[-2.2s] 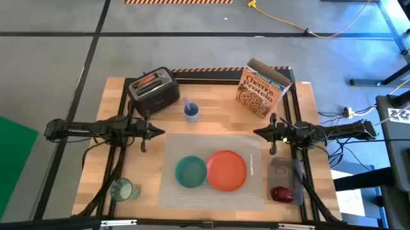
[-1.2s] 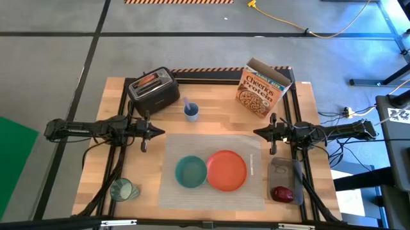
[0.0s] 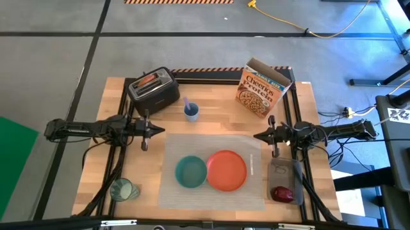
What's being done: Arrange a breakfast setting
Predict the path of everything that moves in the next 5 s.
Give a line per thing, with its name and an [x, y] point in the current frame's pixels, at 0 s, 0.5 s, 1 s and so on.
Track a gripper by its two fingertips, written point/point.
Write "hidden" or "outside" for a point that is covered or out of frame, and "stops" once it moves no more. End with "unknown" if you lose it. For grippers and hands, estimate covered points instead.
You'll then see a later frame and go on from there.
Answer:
orange Cheerios cereal box: [263, 88] [263, 88] [263, 88] [263, 88] [263, 88] [263, 88] [263, 88] [263, 88] [255, 85] [248, 84] [240, 83]
robot's left gripper: [165, 130]/[165, 130] [165, 126]/[165, 126] [163, 120]/[163, 121] [164, 120]/[164, 124] [163, 116]/[164, 122] [174, 99]/[177, 107] [205, 86]/[208, 97] [214, 85]/[215, 96] [213, 84]/[215, 95] [211, 80]/[213, 91] [217, 89]/[218, 101]
robot's right gripper: [253, 138]/[253, 138] [255, 133]/[255, 132] [254, 131]/[255, 122] [264, 113]/[270, 102] [280, 95]/[290, 85] [279, 99]/[289, 92] [277, 110]/[287, 103] [273, 106]/[283, 100] [267, 98]/[277, 92] [246, 104]/[253, 95] [244, 103]/[251, 94]

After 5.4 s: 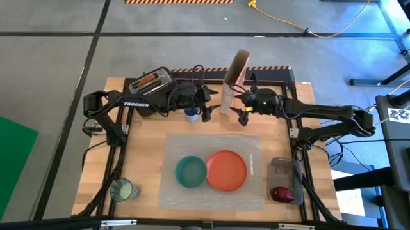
orange Cheerios cereal box: [234, 82] [238, 82] [238, 82] [237, 80] [238, 79] [242, 80] [245, 80] [241, 79] [220, 87] [188, 124] [176, 136]
robot's left gripper: [218, 92]/[221, 104] [223, 95]/[227, 106] [223, 97]/[231, 109] [229, 96]/[238, 108] [223, 92]/[233, 101] [225, 94]/[230, 100] [226, 94]/[231, 99] [223, 86]/[227, 93] [192, 85]/[194, 93] [161, 115]/[158, 123] [154, 123]/[151, 130]
robot's right gripper: [230, 108]/[234, 98] [243, 101]/[250, 92] [249, 99]/[256, 90] [249, 99]/[256, 90] [249, 99]/[256, 90] [249, 99]/[256, 90] [249, 99]/[256, 90] [259, 93]/[267, 85] [268, 90]/[276, 82] [265, 92]/[274, 84] [264, 93]/[272, 86]

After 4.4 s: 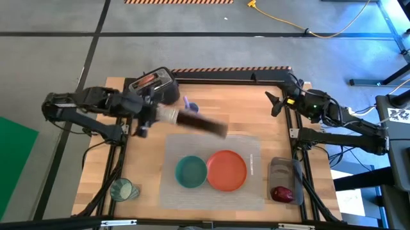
orange Cheerios cereal box: [191, 121] [177, 137] [172, 135] [169, 132] [170, 132] [172, 134] [173, 135] stops
robot's left gripper: [165, 110]/[163, 119] [154, 123]/[151, 130] [156, 121]/[151, 127] [159, 117]/[154, 121] [163, 118]/[157, 121] [166, 119]/[160, 121] [166, 121]/[161, 122] stops
robot's right gripper: [266, 92]/[274, 84] [264, 93]/[272, 86] [262, 94]/[271, 87] [258, 95]/[267, 88] stops

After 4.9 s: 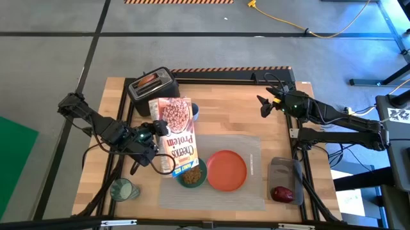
orange Cheerios cereal box: [174, 137] [174, 138] [174, 139] [173, 139] [173, 138] [171, 135] [168, 133] [170, 123] [184, 107] [204, 99] [222, 99]
robot's left gripper: [167, 123]/[162, 124] [167, 124]/[162, 126] [167, 125]/[162, 126] [166, 123]/[161, 125] [166, 124]/[161, 125] [161, 121]/[156, 123] [156, 118]/[152, 122] [150, 114]/[149, 121] [157, 102]/[159, 111] [183, 103]/[184, 112] [200, 104]/[201, 112]
robot's right gripper: [258, 96]/[266, 89] [257, 96]/[266, 89] [257, 96]/[266, 89] [257, 96]/[266, 89] [257, 96]/[266, 89] [257, 98]/[266, 91] [257, 99]/[265, 92] [253, 101]/[260, 94] [246, 114]/[246, 102] [242, 114]/[240, 98] [227, 109]/[226, 93]

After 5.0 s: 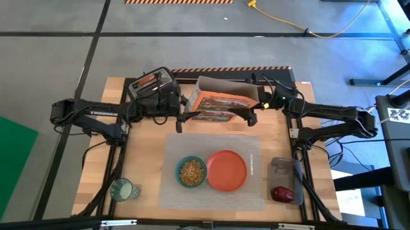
orange Cheerios cereal box: [222, 99] [220, 95] [246, 79] [266, 84] [271, 84] stops
robot's left gripper: [200, 104]/[201, 112] [198, 96]/[200, 104] [183, 93]/[188, 104] [177, 93]/[183, 104] [178, 95]/[183, 106] [176, 99]/[181, 110] [165, 89]/[174, 98] [149, 71]/[158, 79] [143, 73]/[150, 78] [142, 77]/[148, 81] [144, 80]/[146, 82]
robot's right gripper: [227, 109]/[226, 93] [226, 98]/[227, 96] [252, 85]/[253, 83] [272, 91]/[273, 90] [270, 94]/[276, 91] [273, 87]/[285, 81] [293, 72]/[306, 64] [270, 92]/[274, 77] [260, 95]/[263, 80] [265, 94]/[269, 79] [265, 93]/[269, 79]

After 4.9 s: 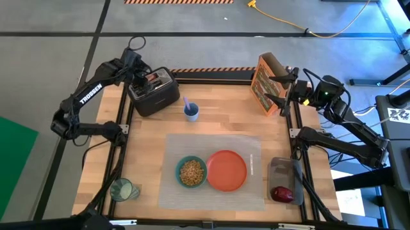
slice of toast: [147, 80] [147, 78] [148, 77] [149, 79] [149, 79] [149, 79] [149, 79] [150, 79] [166, 78] [196, 109] [213, 136]
robot's left gripper: [143, 80]/[147, 82] [145, 80]/[146, 81] [143, 71]/[144, 73] [157, 72]/[158, 74] [151, 69]/[153, 73] [147, 73]/[153, 82] [145, 75]/[151, 83] [148, 77]/[150, 80] [159, 72]/[160, 74] [193, 107]/[193, 110] [219, 144]/[218, 146]
robot's right gripper: [265, 93]/[269, 78] [265, 94]/[269, 79] [266, 93]/[270, 78] [269, 97]/[272, 81] [269, 99]/[271, 83] [268, 101]/[270, 86] [267, 102]/[269, 87] [267, 100]/[270, 85] [267, 98]/[270, 83] [270, 101]/[270, 86] [271, 112]/[268, 101]

